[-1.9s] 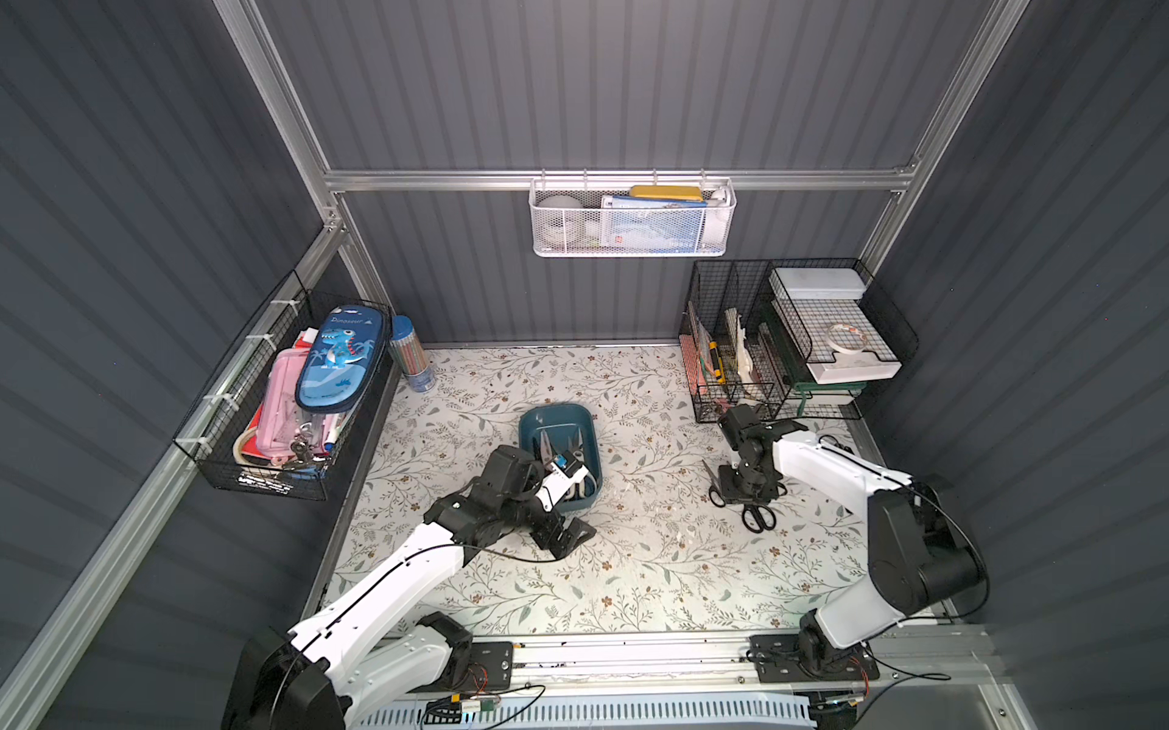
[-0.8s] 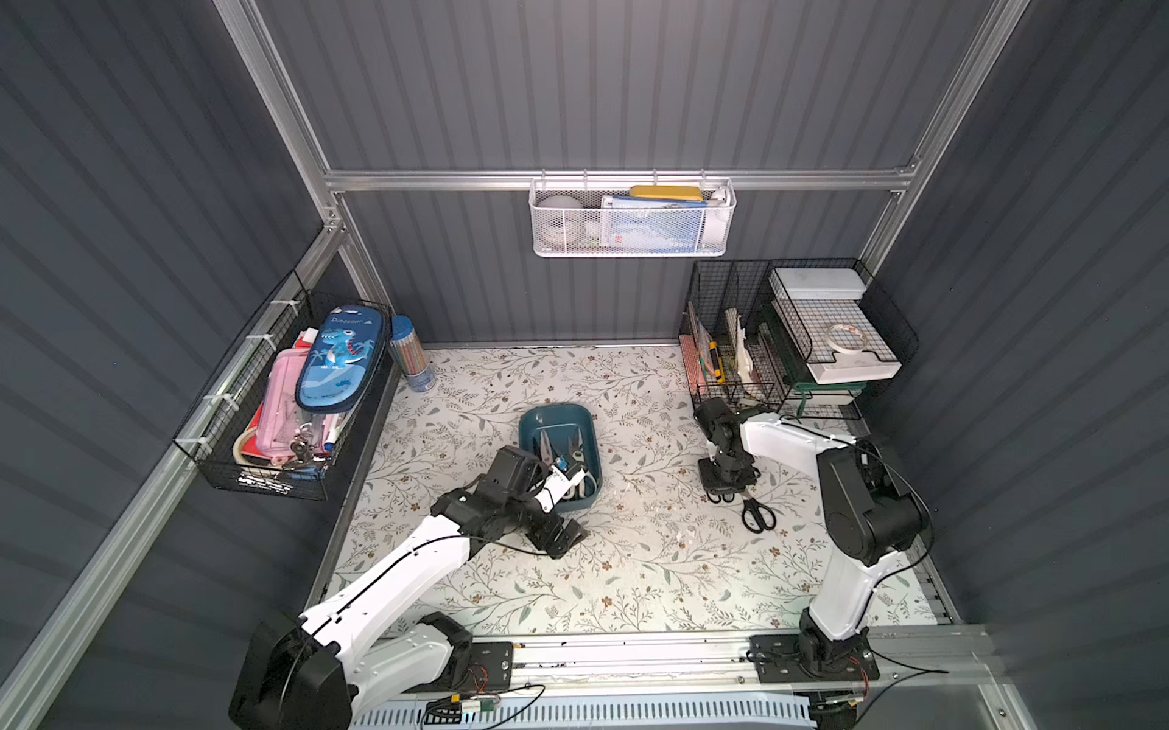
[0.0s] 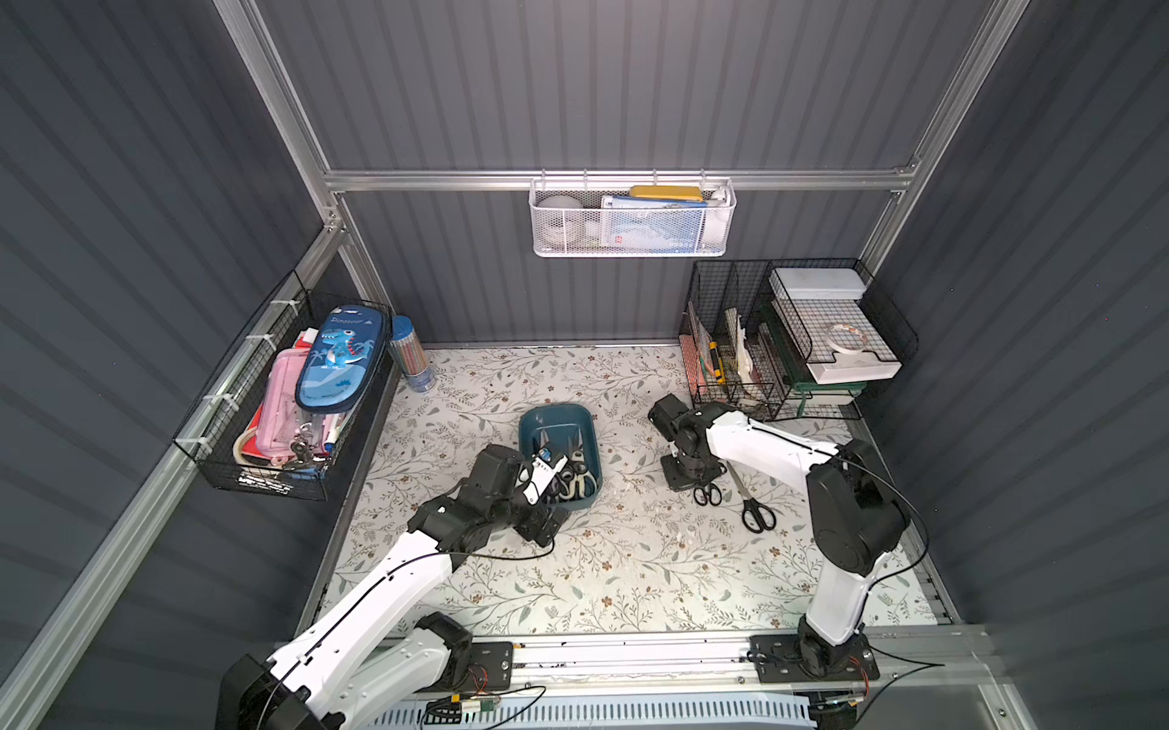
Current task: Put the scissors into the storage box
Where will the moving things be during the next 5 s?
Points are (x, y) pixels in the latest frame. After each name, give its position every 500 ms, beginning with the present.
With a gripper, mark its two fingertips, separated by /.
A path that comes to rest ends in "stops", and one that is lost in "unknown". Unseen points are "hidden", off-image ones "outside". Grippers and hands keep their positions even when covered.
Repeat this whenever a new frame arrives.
small black scissors: (703, 484) (703, 485) (702, 487) (701, 484) (690, 482) (688, 481) (673, 475) (648, 467) (622, 459) (599, 460) (577, 467)
left gripper: (543, 542)/(566, 516) (541, 540)/(559, 515) (541, 540)/(559, 513) (539, 539)/(557, 511) (539, 537)/(557, 508) (539, 537)/(557, 507) (535, 534)/(552, 506) (528, 530)/(544, 502) (521, 525)/(536, 499) (525, 527)/(541, 501) (536, 531)/(553, 506)
right gripper: (674, 487)/(694, 484) (700, 489)/(716, 491) (693, 491)/(710, 491) (691, 489)/(707, 489) (671, 489)/(691, 486) (685, 487)/(703, 488) (673, 482)/(689, 484) (637, 476)/(653, 476) (601, 470)/(617, 469) (626, 476)/(643, 475) (692, 490)/(710, 491)

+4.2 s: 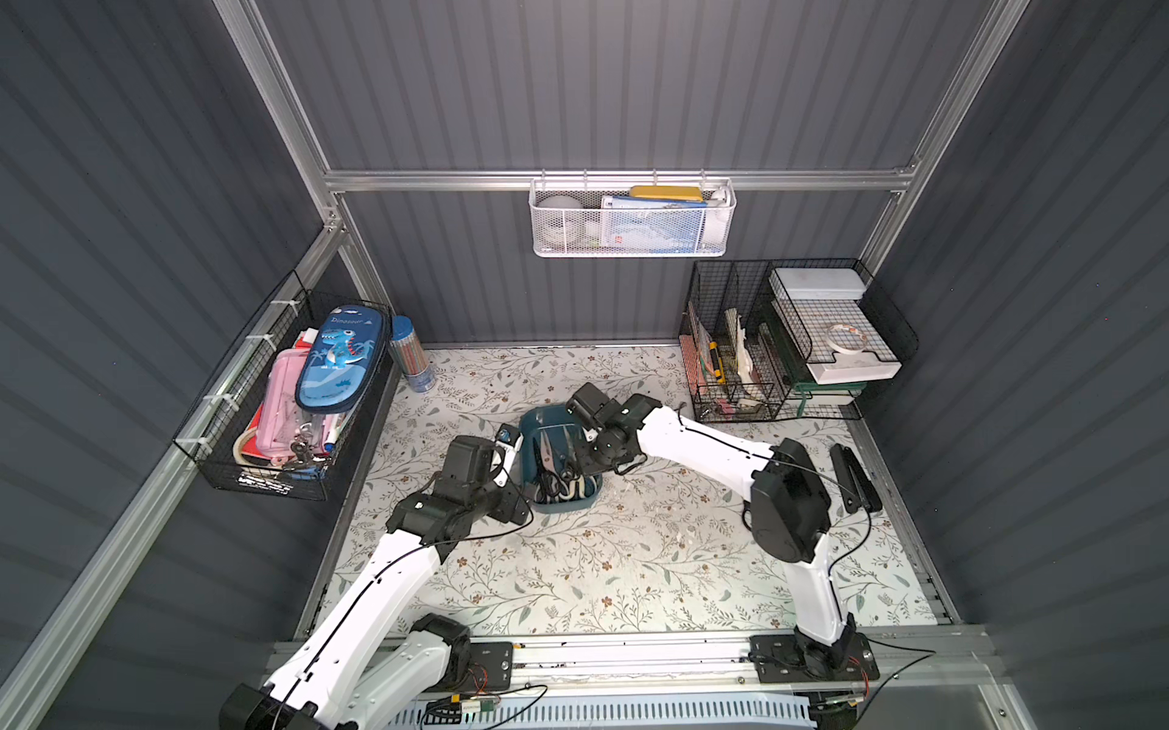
small black scissors: (612, 456) (590, 463) (568, 470) stops
large black scissors: (753, 502) (753, 502) (753, 502) (753, 502) (747, 503) (732, 502) (694, 492) (645, 473) (565, 466) (555, 467) (552, 465)
left gripper: (519, 524)/(533, 498) (529, 528)/(546, 503) (540, 533)/(558, 507) (545, 538)/(567, 513) (548, 545)/(575, 519) (551, 552)/(582, 523) (545, 547)/(572, 516) (529, 535)/(546, 506) (504, 519)/(513, 489) (486, 514)/(503, 484) (421, 501)/(490, 484)
right gripper: (586, 467)/(603, 465) (653, 482)/(670, 481) (719, 496)/(737, 497) (744, 504)/(762, 506) (737, 505)/(755, 507) (719, 503)/(738, 505) (682, 496)/(700, 497) (635, 480)/(653, 478) (556, 472)/(574, 471) (577, 468)/(601, 469) (733, 455)/(774, 448)

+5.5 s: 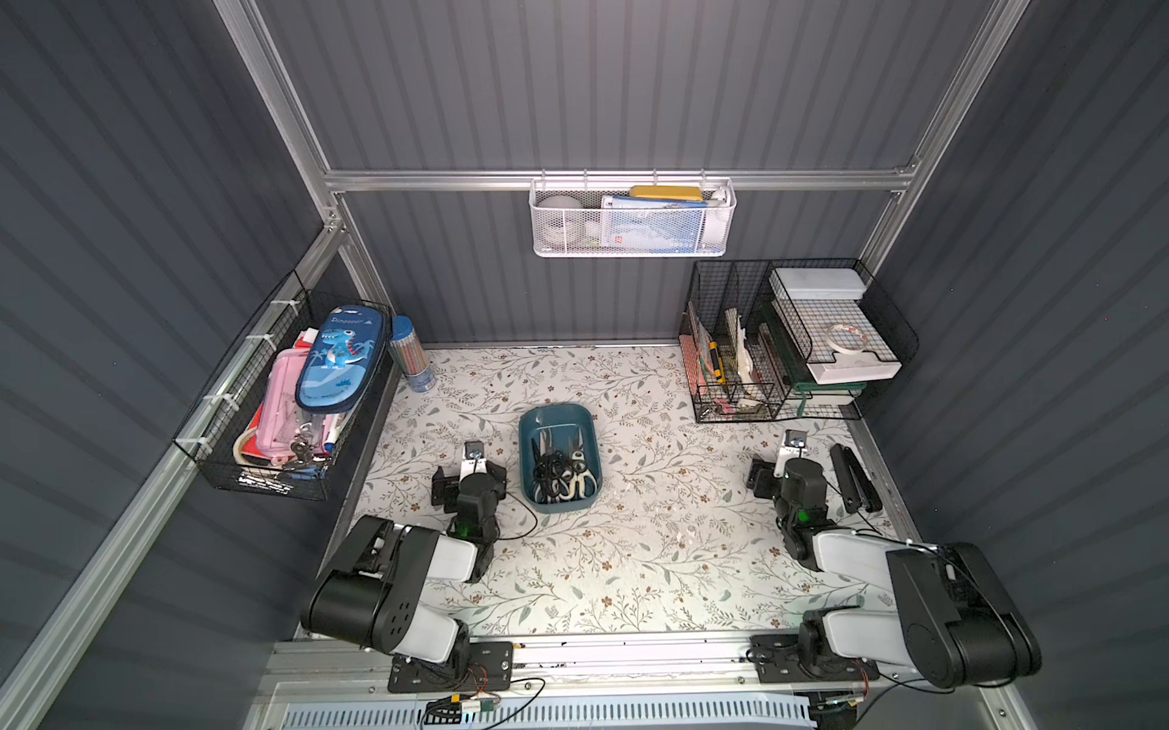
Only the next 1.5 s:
right gripper: (753, 464)/(804, 460) (753, 431)/(800, 436) stops

